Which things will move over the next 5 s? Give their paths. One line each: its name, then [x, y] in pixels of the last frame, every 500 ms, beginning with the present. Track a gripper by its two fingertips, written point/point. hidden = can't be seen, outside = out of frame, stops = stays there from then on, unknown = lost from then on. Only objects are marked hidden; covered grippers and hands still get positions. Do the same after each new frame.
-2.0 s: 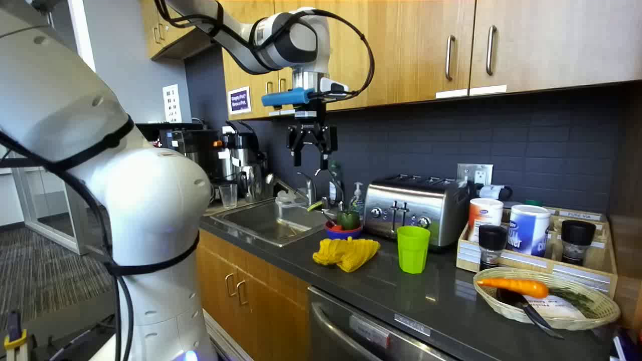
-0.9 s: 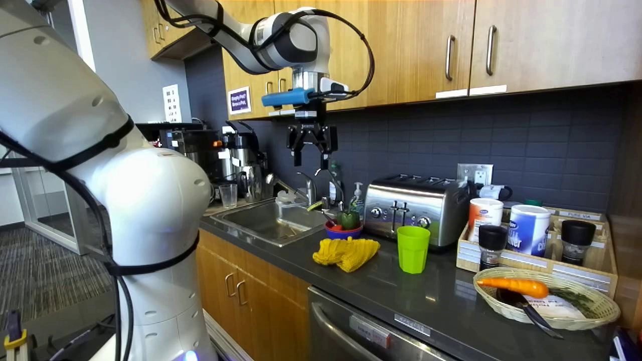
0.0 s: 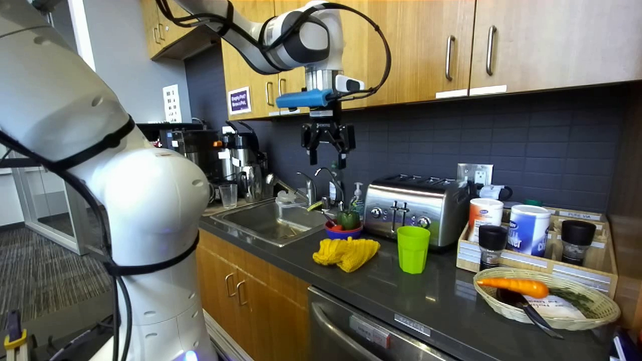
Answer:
gripper: [341, 169]/[315, 166] [368, 167]/[341, 159] [383, 177]/[355, 166] [383, 177]/[355, 166] [385, 177]/[357, 167] [396, 182]/[364, 177] [393, 200]/[362, 195] [392, 216]/[361, 208] [395, 222]/[365, 214] [401, 224]/[370, 217] [401, 228]/[371, 221]

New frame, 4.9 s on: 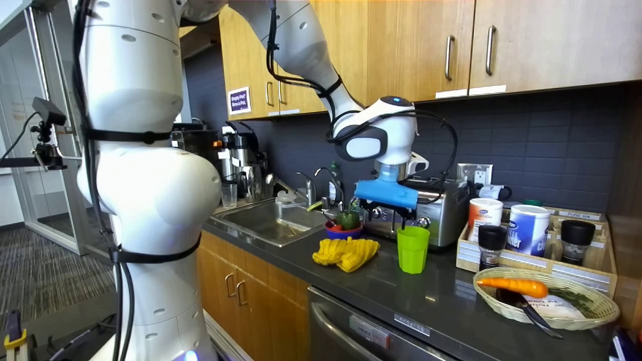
green plastic cup: [412, 249] [412, 249] [412, 249] [412, 249] [412, 249] [414, 249] [423, 249] [439, 251] [455, 255] [464, 262] [459, 269]
gripper: [402, 228]/[371, 220] [403, 229]/[373, 222] [412, 228]/[381, 222] [415, 233]/[384, 227] [413, 239]/[383, 232] [406, 242]/[394, 239] [409, 237]/[408, 237] [422, 238]/[420, 238] [442, 242]/[440, 242] [448, 247]/[446, 246] [445, 253]/[442, 253]

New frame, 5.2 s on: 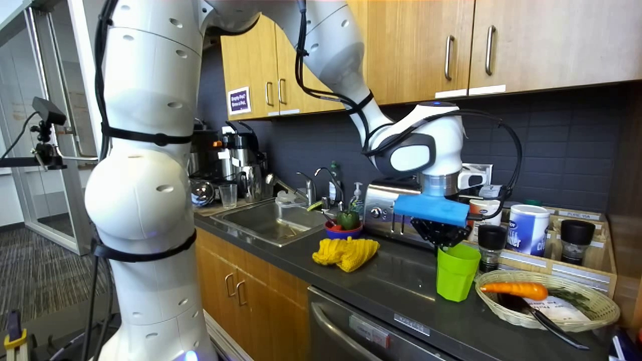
gripper: [441, 256]/[439, 256] [436, 259]/[433, 258] [441, 263]/[420, 257] [449, 259]/[412, 249] [454, 240]/[417, 232] [466, 234]/[428, 226] [473, 236]/[436, 225] [479, 221]/[444, 209] [493, 221]/[458, 209] [505, 228]/[470, 215] [513, 239]/[481, 222]

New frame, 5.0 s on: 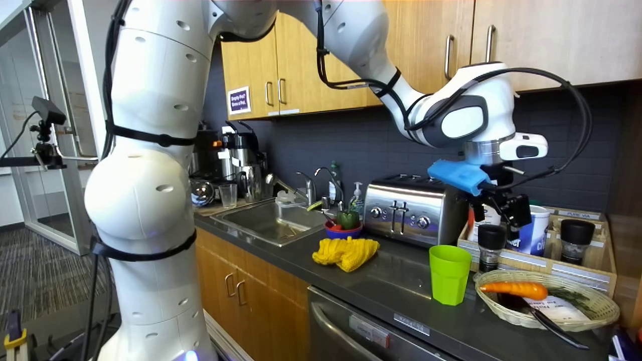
gripper: [513, 239]/[481, 222] [514, 248]/[485, 229] [522, 254]/[494, 233] [522, 255]/[494, 233] [520, 256]/[493, 235] [506, 265]/[484, 242] [516, 265]/[499, 241] [521, 272]/[506, 247] [525, 285]/[511, 259] [530, 294]/[518, 267] [532, 293]/[526, 278]

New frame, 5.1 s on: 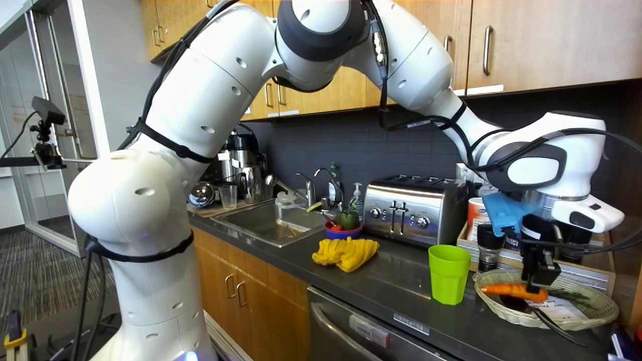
carrot with green leaves: [528, 293] [529, 294] [529, 294] [529, 294] [528, 293] [528, 291] [529, 290] [534, 283] [544, 276] [555, 269] [566, 262]
gripper: [533, 292]/[527, 279] [537, 283]/[537, 283] [541, 286]/[534, 272] [530, 293]/[518, 267] [527, 298]/[516, 274] [525, 295]/[520, 283] [527, 294]/[522, 282] [531, 288]/[526, 276] [540, 276]/[534, 265] [557, 266]/[551, 254] [564, 264]/[557, 252]

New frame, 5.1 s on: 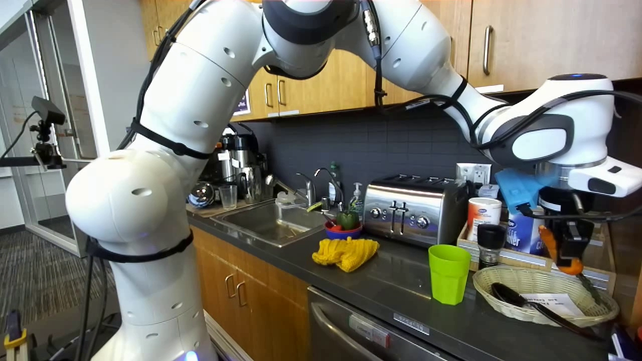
carrot with green leaves: [568, 261] [565, 257] [556, 253] [547, 253] [540, 254] [535, 253] [530, 256] [507, 290] stops
wicker basket: [546, 297] [546, 296] [544, 293] [538, 292] [532, 292] [527, 293] [521, 294] stops
white paper note: [551, 305] [553, 302] [551, 298] [544, 296] [539, 297] [534, 297] [528, 299] stops
gripper: [564, 264]/[557, 252] [561, 262]/[554, 250] [551, 254]/[545, 242] [538, 253]/[533, 241] [535, 254]/[529, 243] [529, 254]/[524, 242] [523, 257]/[518, 246] [524, 260]/[515, 240] [522, 267]/[512, 241] [509, 264]/[515, 240] [480, 250]/[496, 231]

